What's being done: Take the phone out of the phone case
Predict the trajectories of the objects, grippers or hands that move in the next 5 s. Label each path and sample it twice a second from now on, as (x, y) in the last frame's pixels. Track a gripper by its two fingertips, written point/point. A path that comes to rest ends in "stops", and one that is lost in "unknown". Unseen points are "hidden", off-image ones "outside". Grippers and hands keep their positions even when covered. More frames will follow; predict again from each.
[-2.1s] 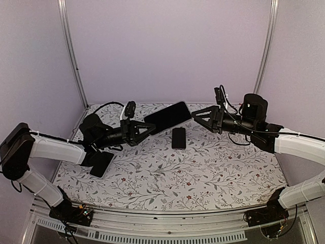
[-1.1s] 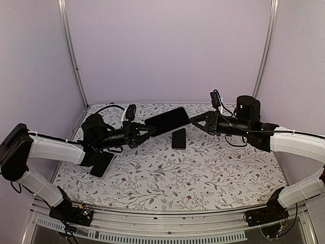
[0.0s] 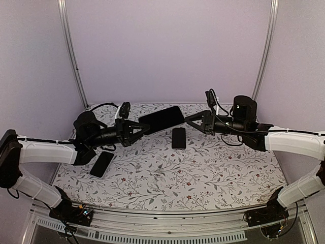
black smartphone: (161, 120) (159, 122) (151, 104) (151, 109) (152, 115) (154, 116) (157, 114) (158, 114) (158, 114) (156, 111) (150, 107)
clear phone case with white ring: (161, 120) (159, 122) (151, 104) (151, 109) (152, 115) (154, 116) (157, 114) (158, 114) (158, 114) (156, 111) (150, 107)
robot's left gripper: (149, 128)/(149, 127) (147, 129)/(147, 128) (138, 116)/(137, 115) (137, 121)/(136, 121) (138, 127)/(137, 126) (141, 127)/(140, 127) (144, 126)/(143, 125) (145, 125)/(143, 124) (144, 125)/(143, 124) (141, 122)/(140, 121) (135, 119)/(134, 119)
robot's right gripper: (186, 119)/(188, 122) (185, 121)/(187, 123) (185, 133)/(188, 136) (182, 122)/(187, 125) (175, 110)/(176, 109) (170, 114)/(170, 114) (171, 112)/(169, 111) (174, 114)/(172, 113) (177, 117)/(174, 116) (179, 117)/(178, 116) (179, 118)/(180, 119)

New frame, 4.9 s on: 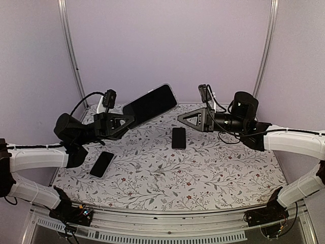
black smartphone: (150, 106) (150, 110) (149, 112) (151, 107) (152, 104) (151, 104) (146, 101) (146, 108) (146, 112) stops
clear phone case with white ring: (150, 106) (150, 110) (149, 112) (151, 107) (152, 104) (151, 104) (146, 101) (146, 108) (146, 112) stops
robot's left gripper: (135, 119)/(134, 118) (135, 122)/(134, 121) (136, 124)/(135, 123) (138, 121)/(137, 120) (140, 118)/(138, 117) (140, 119)/(138, 118) (131, 115)/(129, 114) (133, 122)/(131, 121) (133, 124)/(132, 124) stops
robot's right gripper: (179, 118)/(180, 120) (180, 113)/(181, 113) (173, 110)/(174, 110) (174, 106)/(173, 106) (176, 100)/(175, 100) (179, 103)/(177, 103) (178, 111)/(178, 111) (177, 112)/(179, 113) (174, 109)/(177, 110) stops

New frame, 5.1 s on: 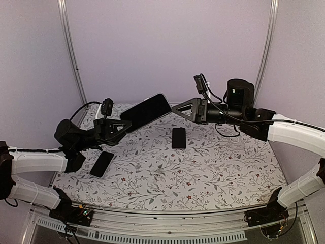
black smartphone: (146, 113) (146, 114) (151, 119) (153, 120) (154, 120) (156, 120) (161, 118) (165, 120) (165, 123) (165, 127) (164, 129)
clear phone case with white ring: (146, 113) (146, 115) (151, 119) (153, 120) (154, 120) (156, 120) (161, 119) (165, 121) (165, 124) (165, 127) (164, 129)
robot's left gripper: (133, 125)/(132, 124) (134, 126)/(133, 126) (138, 130)/(138, 129) (140, 131)/(139, 130) (140, 132)/(140, 131) (144, 132)/(143, 131) (148, 128)/(147, 128) (151, 131)/(150, 131) (152, 131)/(151, 131) (150, 136)/(150, 136) (150, 138)/(150, 139)
robot's right gripper: (172, 110)/(178, 112) (173, 113)/(179, 116) (172, 119)/(179, 121) (173, 121)/(180, 123) (173, 122)/(180, 124) (175, 122)/(181, 124) (178, 120)/(184, 123) (182, 124)/(187, 126) (184, 125)/(186, 127) (184, 132)/(185, 133) (182, 135)/(183, 135)

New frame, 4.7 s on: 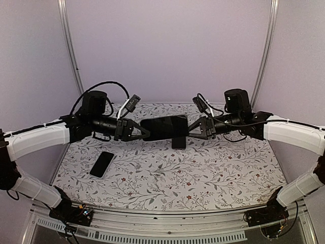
black smartphone: (164, 128) (164, 129) (165, 132) (168, 137) (168, 147) (164, 148) (160, 144) (158, 141) (158, 137) (157, 136) (157, 133)
clear phone case with white ring: (164, 128) (164, 129) (165, 132) (168, 137) (168, 147) (164, 148) (160, 144) (158, 141) (158, 137) (157, 136) (157, 133)
robot's left gripper: (150, 137)/(150, 137) (150, 138)/(150, 139) (151, 139)/(151, 140) (155, 145)/(155, 146) (153, 148)/(153, 149) (150, 154)/(150, 154) (145, 149)/(144, 149) (142, 148)/(141, 147) (142, 145)/(141, 145) (142, 143)/(141, 143) (141, 142)/(140, 142)
robot's right gripper: (183, 133)/(184, 134) (182, 135)/(183, 136) (182, 136)/(183, 137) (182, 141)/(182, 142) (181, 139)/(184, 142) (183, 119)/(183, 121) (190, 125)/(192, 128) (186, 126)/(188, 130) (183, 130)/(184, 133) (182, 129)/(184, 132) (183, 127)/(184, 131)

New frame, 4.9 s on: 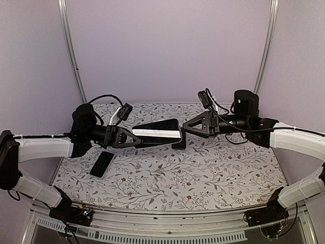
black smartphone: (157, 134) (156, 132) (156, 132) (158, 132) (161, 131) (163, 132) (165, 133) (166, 135) (168, 137) (168, 138) (167, 140)
clear phone case with white ring: (157, 134) (156, 132) (156, 132) (158, 132) (162, 132) (163, 133) (165, 135) (167, 137) (168, 138) (168, 140) (167, 142)
robot's left gripper: (141, 142)/(140, 142) (140, 141)/(139, 141) (140, 142)/(139, 142) (142, 142)/(141, 142) (147, 139)/(146, 138) (147, 137)/(146, 135) (144, 129)/(145, 125) (138, 119)/(144, 118) (143, 112)/(150, 123) (162, 121)/(168, 140) (174, 128)/(179, 148)
robot's right gripper: (183, 127)/(185, 130) (181, 130)/(182, 133) (180, 131)/(182, 134) (173, 133)/(175, 136) (170, 131)/(171, 134) (171, 131)/(171, 133) (173, 133)/(174, 134) (176, 135)/(176, 137) (176, 136)/(176, 138) (176, 138)/(177, 140) (174, 139)/(175, 141)

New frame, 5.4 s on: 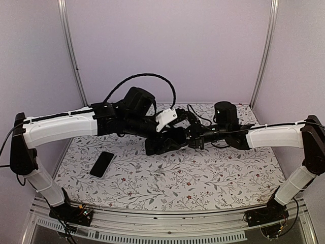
black smartphone: (167, 141) (167, 141) (166, 142) (162, 138) (154, 133) (147, 127) (140, 127) (137, 128) (135, 129) (137, 130) (140, 132)
clear phone case with white ring: (167, 142) (168, 143) (169, 145) (181, 141) (200, 133) (219, 125) (242, 123) (253, 129) (253, 134) (252, 137) (250, 139)
robot's left gripper: (174, 130)/(180, 149) (177, 131)/(182, 147) (177, 132)/(183, 148) (174, 124)/(181, 140) (162, 109)/(174, 121) (148, 107)/(162, 114) (139, 111)/(153, 117) (136, 112)/(150, 116) (135, 113)/(149, 118) (136, 114)/(149, 119) (140, 117)/(154, 121)
robot's right gripper: (174, 140)/(174, 142) (174, 140)/(175, 142) (175, 141)/(176, 143) (176, 141)/(177, 142) (184, 136)/(185, 137) (220, 126)/(221, 128) (255, 121)/(255, 123) (258, 131)/(258, 133) (258, 132)/(259, 134) (256, 134)/(257, 143) (258, 134)/(263, 150)

